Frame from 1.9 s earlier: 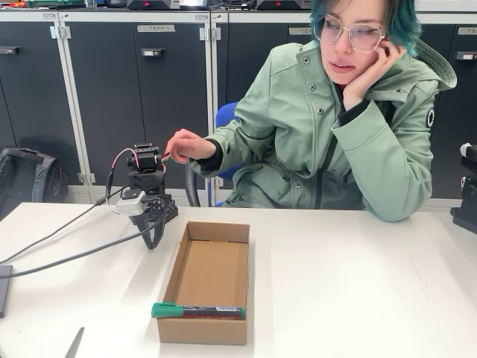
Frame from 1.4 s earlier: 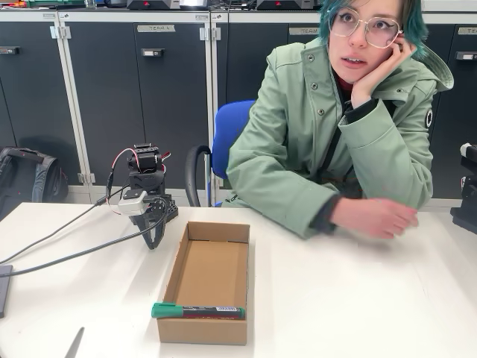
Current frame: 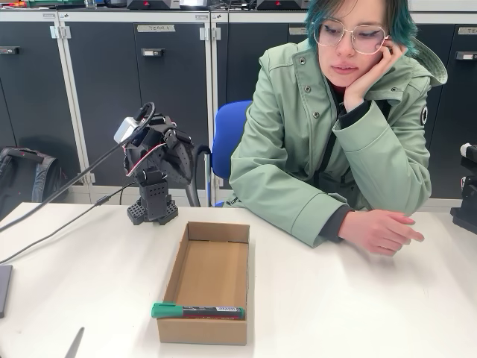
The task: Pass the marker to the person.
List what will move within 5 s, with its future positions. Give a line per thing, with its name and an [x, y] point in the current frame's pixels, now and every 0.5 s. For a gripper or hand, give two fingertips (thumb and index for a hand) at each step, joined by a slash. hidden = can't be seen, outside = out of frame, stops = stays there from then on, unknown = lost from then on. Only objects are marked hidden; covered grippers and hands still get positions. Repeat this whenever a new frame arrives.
hand on the left: [414, 222]/[423, 239] [388, 230]/[409, 256] [362, 239]/[394, 273] [349, 242]/[387, 280] [346, 241]/[384, 280] [345, 241]/[382, 280] [348, 239]/[388, 279] [348, 239]/[389, 278] [395, 245]/[393, 263] [406, 240]/[397, 245] [412, 248]/[394, 251]
gripper: [194, 182]/[194, 182] [213, 226]/[213, 225] [180, 278]/[180, 278] [173, 285]/[179, 280] [174, 310]/[177, 307] [178, 318]/[181, 315] [201, 301]/[204, 301] [197, 296]/[201, 298] [186, 304]/[191, 307] [183, 315]/[188, 318] [183, 314]/[184, 315]

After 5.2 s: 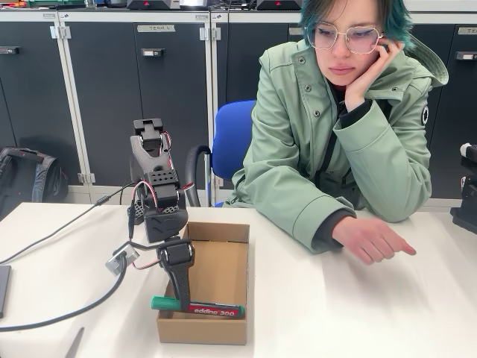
green-capped marker: [198, 307] [200, 276] [209, 237] [228, 187] [246, 137] [303, 126] [315, 135] [314, 150] [323, 172] [341, 202] [311, 223]
grey USB hub: [1, 291] [1, 291] [2, 290] [4, 289] [7, 288] [27, 282] [29, 282] [24, 283] stops
hand on the left: [414, 252]/[392, 256] [401, 247]/[390, 257] [386, 232]/[382, 248] [367, 203]/[368, 222] [348, 173]/[353, 195] [342, 175]/[350, 195] [339, 176]/[348, 196] [339, 176]/[347, 196] [342, 175]/[349, 196] [346, 173]/[353, 196] [348, 172]/[350, 196]
hand on the right: [383, 51]/[380, 40] [439, 127]/[440, 143] [461, 179]/[459, 215] [432, 198]/[418, 241] [402, 216]/[376, 268] [406, 188]/[341, 232] [401, 179]/[325, 225] [397, 178]/[318, 223] [401, 179]/[331, 223] [412, 182]/[360, 226] [370, 196]/[340, 230]
gripper: [183, 314]/[184, 315] [188, 298]/[189, 299] [189, 228]/[191, 225] [201, 164]/[204, 157] [244, 138]/[246, 129] [305, 114]/[307, 106] [313, 140]/[316, 132] [309, 160]/[311, 153] [309, 164]/[316, 146] [308, 162]/[321, 126] [309, 160]/[321, 123]

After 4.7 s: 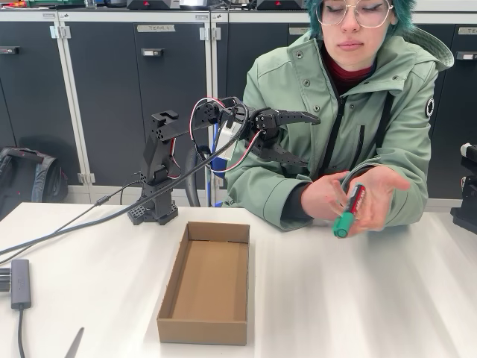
green-capped marker: [350, 211] [292, 230] [234, 248] [197, 262] stops
grey USB hub: [21, 284] [21, 284] [21, 284] [15, 286] [2, 290] stops
hand on the left: [348, 172]/[353, 196] [348, 171]/[348, 196] [347, 170]/[343, 196] [332, 171]/[328, 191] [269, 182]/[268, 191] [204, 200]/[194, 206] [203, 204]/[192, 207] [206, 204]/[196, 207] stops
hand on the right: [410, 186]/[372, 229] [350, 201]/[323, 231] [290, 217]/[275, 232] [268, 219]/[260, 228] [323, 211]/[323, 221] [359, 227]/[375, 237] [358, 228]/[375, 251] [358, 228]/[377, 251] [364, 233]/[386, 250] [370, 233]/[386, 247] [368, 232]/[382, 245]
gripper: [308, 161]/[321, 124] [308, 160]/[321, 122] [305, 162]/[308, 156] [299, 165]/[299, 164] [253, 197]/[253, 197] [247, 193]/[247, 193] [248, 191]/[248, 191] [249, 189]/[249, 189] stops

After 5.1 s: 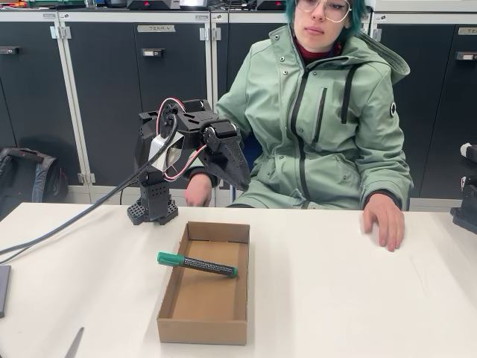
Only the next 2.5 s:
hand on the right: [367, 231]/[382, 245] [364, 230]/[380, 244] [384, 167]/[357, 199] [423, 209]/[389, 245] [441, 237]/[406, 279] [443, 245]/[408, 288]

